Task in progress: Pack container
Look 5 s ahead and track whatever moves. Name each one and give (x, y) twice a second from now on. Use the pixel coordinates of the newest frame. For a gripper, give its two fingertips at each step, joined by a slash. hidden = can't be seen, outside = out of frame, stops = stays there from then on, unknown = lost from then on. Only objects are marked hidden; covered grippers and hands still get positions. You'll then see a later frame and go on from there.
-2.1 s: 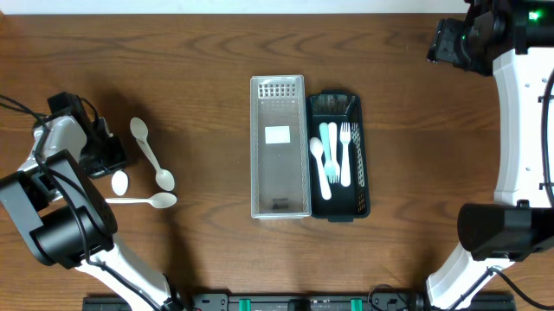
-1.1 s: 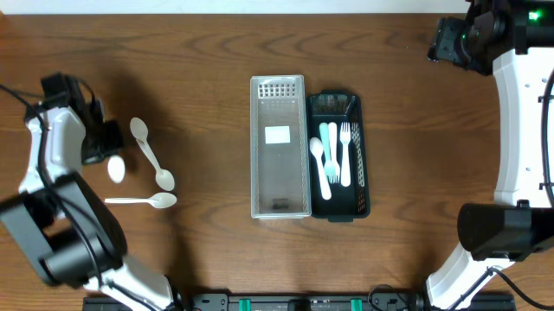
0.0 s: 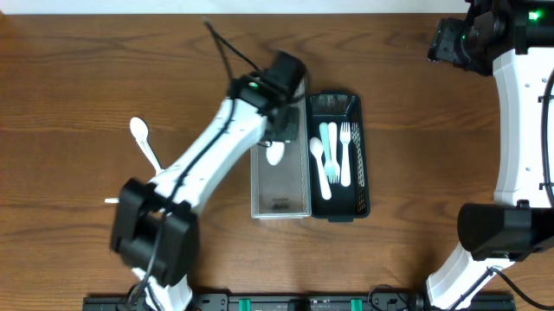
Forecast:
white plastic spoon: (278, 135) (280, 150) stops
white plastic spoon: (145, 143) (145, 143) (145, 143) (145, 143) (145, 143) (145, 143) (148, 143) (158, 142) (169, 140) (182, 140) (184, 139)
white plastic spoon: (156, 165) (156, 165) (156, 165) (156, 165) (156, 165) (156, 165) (157, 165) (162, 164) (167, 163) stops
robot's left gripper: (279, 131)/(280, 131) (271, 138)/(292, 141) (197, 89)/(231, 88) (108, 108)/(141, 92) (128, 139)/(155, 124) (138, 146)/(163, 132) (140, 142)/(166, 132) (150, 138)/(177, 130) (165, 133)/(192, 129) (176, 130)/(203, 127) (179, 126)/(200, 125)

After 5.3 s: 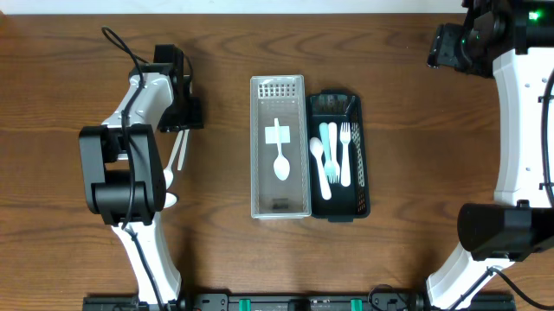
white plastic spoon: (185, 138) (189, 135) (188, 133) (187, 131) (213, 130) (264, 139) (280, 154) stops
robot's left gripper: (178, 127)/(197, 125) (180, 127)/(195, 126) (185, 126)/(189, 126) (186, 126)/(187, 126) (204, 113)/(205, 113) (282, 125)/(283, 125) (273, 140)/(291, 147) (153, 95)/(198, 100) (118, 140)/(155, 137) (142, 153)/(175, 157) (155, 154)/(180, 160)

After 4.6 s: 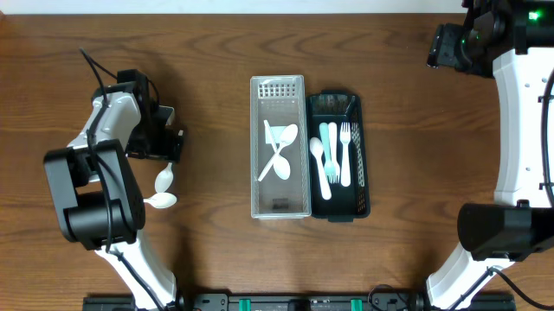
white plastic spoon: (169, 162) (169, 162) (169, 162) (169, 162) (165, 163) (165, 159) (178, 142) (221, 148) (263, 155) (279, 160) (277, 160)
robot's left gripper: (144, 155)/(176, 160) (156, 155)/(181, 161) (155, 156)/(180, 163) (151, 158)/(176, 165) (160, 162)/(167, 164) (163, 163)/(164, 163) (182, 136)/(183, 136) (273, 138)/(274, 139) (280, 147)/(281, 147) (268, 149)/(290, 151) (137, 94)/(180, 67)

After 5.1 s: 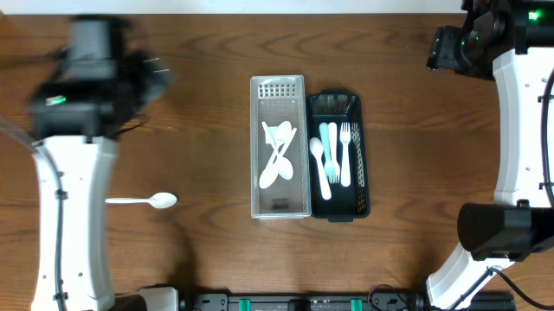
white plastic spoon: (143, 200) (143, 200) (143, 200) (143, 200) (143, 199) (144, 196) (145, 195) (146, 178) (166, 131) (270, 133) (271, 143)
robot's left gripper: (110, 113)/(147, 76) (105, 190)/(107, 147) (132, 218)/(135, 179) (139, 209)/(141, 173) (141, 201)/(144, 175) (144, 197)/(145, 186) (145, 196)/(146, 194) (144, 195)/(145, 195) (166, 113)/(167, 113) (270, 126)/(271, 126) (271, 134)/(279, 135)
robot's right gripper: (435, 58)/(472, 65) (435, 54)/(472, 62) (435, 55)/(472, 63) (434, 58)/(472, 66) (434, 58)/(473, 66) (434, 57)/(473, 66) (434, 57)/(473, 66) (434, 56)/(473, 64) (434, 51)/(473, 60) (433, 51)/(471, 60) (425, 68)/(462, 76)

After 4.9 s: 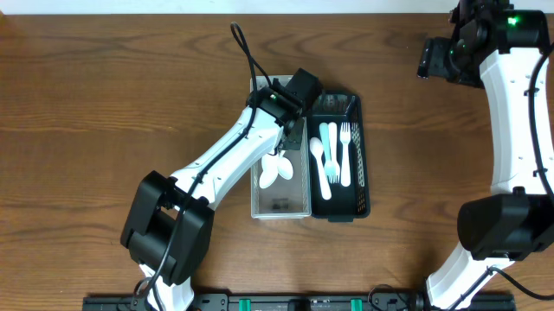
robot's left gripper: (271, 134)/(278, 135) (250, 109)/(275, 115) (106, 43)/(156, 29) (91, 72)/(140, 62) (112, 134)/(161, 122) (108, 163)/(159, 149) stops
robot's right gripper: (425, 68)/(462, 76) (425, 57)/(462, 65) (406, 5)/(453, 8) (434, 40)/(480, 46) (442, 95)/(490, 106) (412, 147)/(461, 142) (405, 179)/(449, 169) (406, 202)/(450, 192) (409, 191)/(457, 192) (420, 178)/(463, 190) (408, 173)/(455, 174)

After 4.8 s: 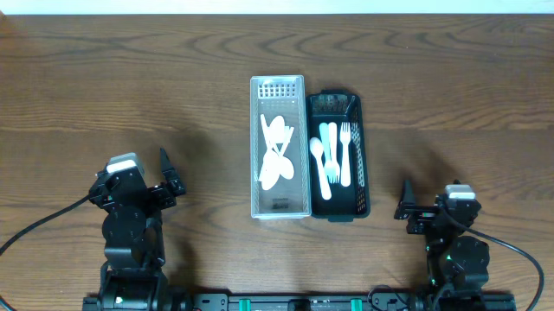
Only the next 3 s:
robot's left gripper: (111, 163)/(161, 150) (111, 163)/(161, 150) (111, 163)/(161, 150) (111, 163)/(161, 150) (120, 193)/(170, 184) (144, 175)/(191, 174) (145, 175)/(192, 174)

